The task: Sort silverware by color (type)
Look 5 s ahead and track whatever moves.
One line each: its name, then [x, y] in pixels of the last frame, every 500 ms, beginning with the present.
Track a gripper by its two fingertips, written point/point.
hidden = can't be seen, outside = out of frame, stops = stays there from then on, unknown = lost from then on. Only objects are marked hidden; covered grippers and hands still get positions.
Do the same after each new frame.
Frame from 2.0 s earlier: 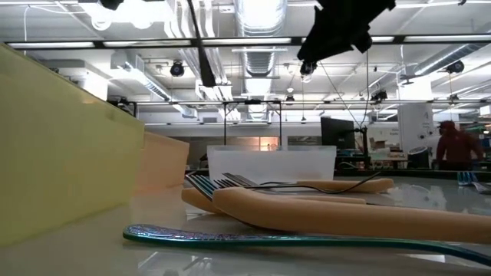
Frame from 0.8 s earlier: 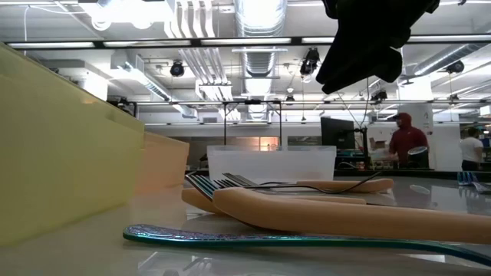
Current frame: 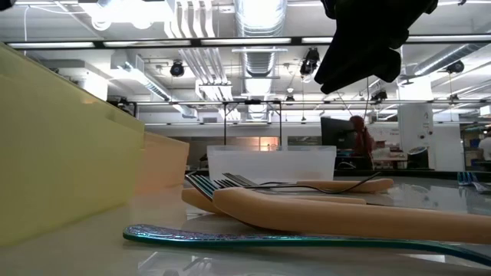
iridescent metal fork: [475, 183] [475, 183] [475, 183] [475, 183] [475, 183] [475, 183] [470, 184] [464, 184] [428, 159] [343, 76] [261, 61]
robot's left gripper: outside outside outside [21, 25]/outside [101, 24]/outside [120, 26]/[107, 6] [116, 31]/[102, 15] [118, 28]/[106, 11] [119, 25]/[111, 5] [137, 20]/[138, 2] [155, 27]/[163, 14]
robot's right gripper: [320, 82]/[324, 90] [314, 83]/[319, 90] [335, 92]/[340, 98] [450, 112]/[453, 114] [487, 137]/outside [468, 171]/[485, 169] [479, 184]/outside [467, 182]/[469, 182] [427, 155]/[427, 155] [323, 71]/[323, 71] [250, 59]/[250, 59]

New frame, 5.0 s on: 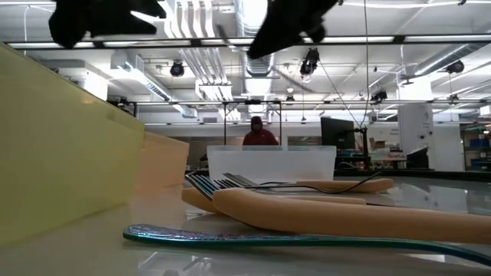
iridescent metal fork: [261, 61] [216, 72] [172, 82] [127, 92] hidden hidden hidden hidden hidden hidden hidden
robot's left gripper: [155, 27]/[163, 14] outside outside outside outside outside outside outside outside outside outside
robot's right gripper: [250, 59]/[250, 59] [167, 93]/[167, 93] [135, 99]/[135, 99] [127, 85]/[127, 85] [121, 84]/[125, 85] [167, 91]/[174, 93] [282, 117]/[286, 118] [421, 143]/[427, 147] outside outside outside

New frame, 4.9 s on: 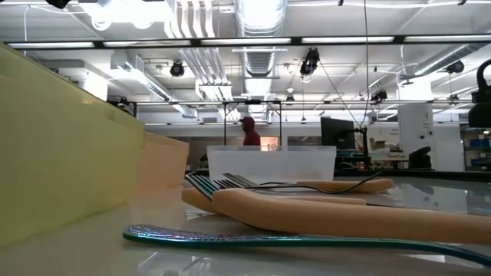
iridescent metal fork: hidden hidden hidden hidden hidden hidden [374, 56] [316, 34] [303, 32] [289, 30] [261, 33]
robot's left gripper: outside outside outside outside outside outside outside [256, 2]/outside outside outside outside
robot's right gripper: outside outside outside outside outside [454, 133]/[454, 133] [355, 44]/[355, 44] [296, 28]/[296, 28] [276, 10]/[276, 10] stops

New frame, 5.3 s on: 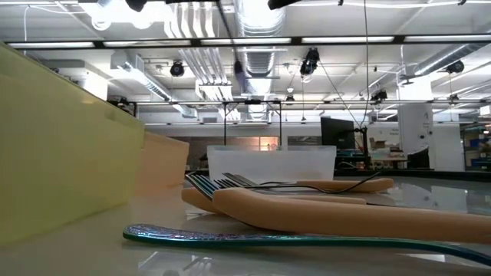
iridescent metal fork: [231, 40] [187, 48] [131, 63] [78, 97] [73, 123] hidden hidden hidden hidden hidden hidden
robot's left gripper: outside outside [133, 25]/[133, 25] [88, 78]/[88, 78] [84, 96]/[83, 96] [104, 97]/[98, 99] [185, 13]/outside [188, 7]/outside [188, 7]/outside [190, 1]/outside outside
robot's right gripper: [272, 8]/[277, 6] outside outside outside outside [315, 13]/[318, 18] outside outside outside outside outside

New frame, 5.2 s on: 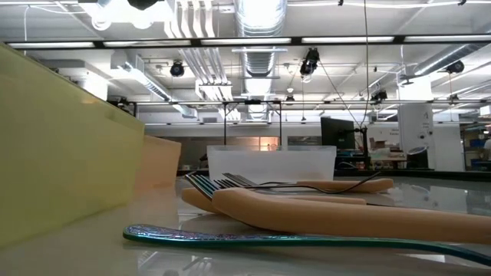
iridescent metal fork: hidden [439, 77] [358, 21] [330, 9] [331, 4] [329, 6] [329, 6] [314, 21] [289, 44] [169, 83] [104, 106]
robot's left gripper: outside outside outside outside outside outside outside outside outside [188, 49]/[188, 49] [129, 95]/[129, 95]
robot's right gripper: outside [430, 73]/[430, 74] outside outside outside outside outside outside outside [373, 21]/[376, 26] [381, 45]/[384, 48]

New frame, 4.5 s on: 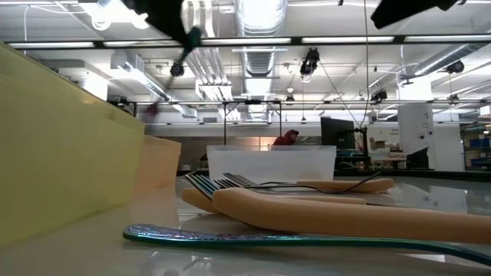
iridescent metal fork: [169, 83] [104, 106] hidden hidden hidden hidden hidden hidden hidden hidden hidden
robot's left gripper: [188, 49]/[188, 49] [129, 95]/[129, 95] [116, 115]/[111, 117] [151, 100]/[144, 102] [191, 53]/[186, 48] [196, 45]/[192, 39] [196, 44]/[192, 38] [203, 42]/[200, 36] [233, 20]/[232, 13] [274, 35]/[280, 28] outside
robot's right gripper: [373, 21]/[376, 26] [381, 45]/[384, 48] [454, 76]/[454, 82] outside outside outside outside outside outside [430, 76]/[430, 76] [349, 25]/[349, 25]

